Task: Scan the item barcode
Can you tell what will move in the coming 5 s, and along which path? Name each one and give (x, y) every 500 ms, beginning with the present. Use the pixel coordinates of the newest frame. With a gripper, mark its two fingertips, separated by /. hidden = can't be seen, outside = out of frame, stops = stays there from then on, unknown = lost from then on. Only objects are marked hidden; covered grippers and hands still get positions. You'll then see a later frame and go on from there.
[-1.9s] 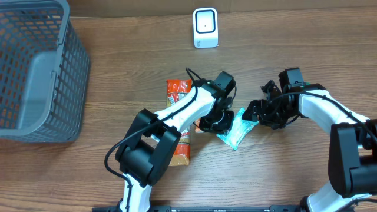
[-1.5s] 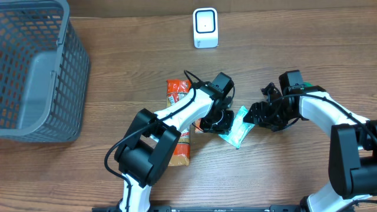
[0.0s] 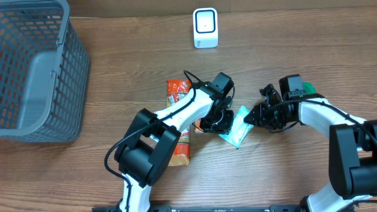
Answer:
teal wipes packet: (237, 127) (237, 127) (237, 127) (237, 127) (237, 127) (245, 104) (257, 65) (229, 28) hidden hidden (200, 12)
robot's left gripper: (226, 134)/(226, 134) (225, 134)/(225, 134) (204, 93)/(204, 93) (134, 83)/(136, 83) (104, 90)/(133, 79) stops
robot's right gripper: (246, 121)/(252, 123) (248, 123)/(248, 124) (247, 123)/(248, 123) (248, 122)/(248, 122) (248, 123)/(249, 123) (257, 98)/(257, 98) (271, 57)/(271, 57) (235, 19)/(236, 19) (209, 11)/(210, 10) (206, 1)/(206, 1) (204, 13)/(204, 12)

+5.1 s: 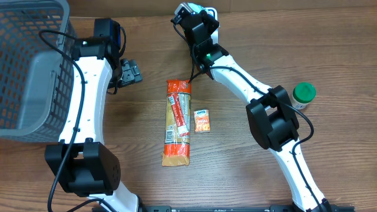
teal wipes packet: (200, 12) (207, 19) (219, 35) (231, 51) (242, 92) (251, 129) (256, 131) (262, 134) (269, 133) (277, 131) (281, 128)
robot's right gripper: (204, 13)/(205, 13) (205, 21)/(206, 20) (203, 15)/(203, 15) (219, 33)/(220, 33) (247, 104)/(249, 102) (251, 110)/(267, 104) (235, 116)/(237, 116) (245, 129)/(247, 129) (252, 136)/(255, 136) (261, 144)/(265, 143) (271, 133)/(275, 133)

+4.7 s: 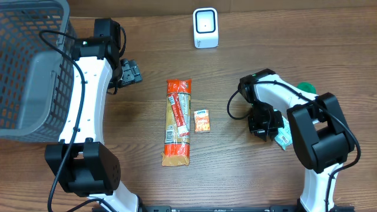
small orange tissue pack: (201, 121) (201, 121) (201, 121) (201, 121) (201, 121) (201, 121) (201, 121) (205, 122) (217, 113) (238, 106) (240, 103)
robot's right gripper: (267, 140)/(272, 140) (272, 131)/(276, 131) (241, 109)/(253, 110) (213, 114)/(221, 114) (207, 121)/(213, 121) (206, 123)/(211, 123) (205, 123)/(208, 123) (212, 122)/(212, 122) (222, 117)/(222, 117) (247, 108)/(247, 108) (247, 108)/(247, 108)

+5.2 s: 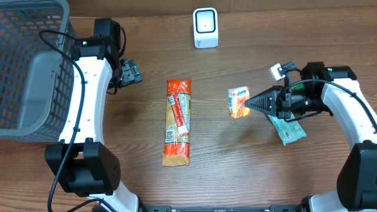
small orange tissue pack: (239, 102) (242, 96) (258, 87) (259, 42) (234, 16) hidden hidden hidden hidden hidden (253, 78)
robot's right gripper: (247, 105)/(247, 105) (248, 97)/(248, 97) (263, 90)/(263, 90) (266, 45)/(266, 45) (239, 17)/(239, 17) (220, 20)/(220, 20) (218, 18)/(218, 18) (211, 12)/(211, 12) (210, 17)/(210, 17) (226, 27)/(226, 27) (260, 59)/(260, 59)

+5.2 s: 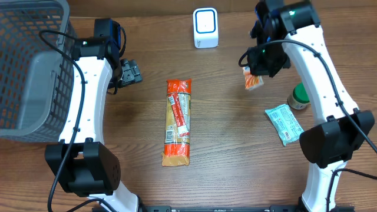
small orange tissue pack: (253, 78) (252, 105) (257, 110) (258, 110) (262, 110) (265, 110) (269, 109) stops
red stick sachet: (178, 114) (178, 114) (178, 114) (178, 114) (178, 114) (178, 114) (178, 114) (178, 114) (178, 114) (185, 112) (203, 108)
robot's right gripper: (257, 74)/(257, 74) (255, 101)/(256, 101) (241, 103)/(269, 101) (233, 111)/(242, 111) (247, 111)/(251, 111) (248, 99)/(256, 99) (192, 102)/(211, 101) (178, 128)/(190, 124) (180, 127)/(189, 124) (187, 129)/(187, 129) (207, 121)/(207, 121)

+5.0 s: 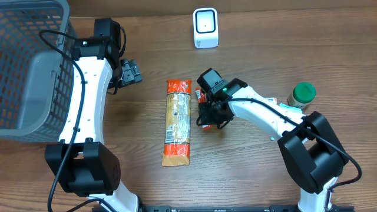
red stick sachet: (203, 108) (204, 107) (207, 108) (213, 108) (216, 109) (218, 110) (219, 109) (218, 106) (220, 127) (219, 136) (221, 138)
robot's right gripper: (207, 121)/(207, 121) (207, 121)/(207, 121) (209, 120)/(209, 120) (216, 122)/(216, 122) (220, 121)/(220, 121) (222, 124)/(222, 124) (223, 123)/(223, 123) (222, 118)/(222, 118) (235, 143)/(235, 143) (237, 151)/(237, 151) (239, 152)/(239, 152)

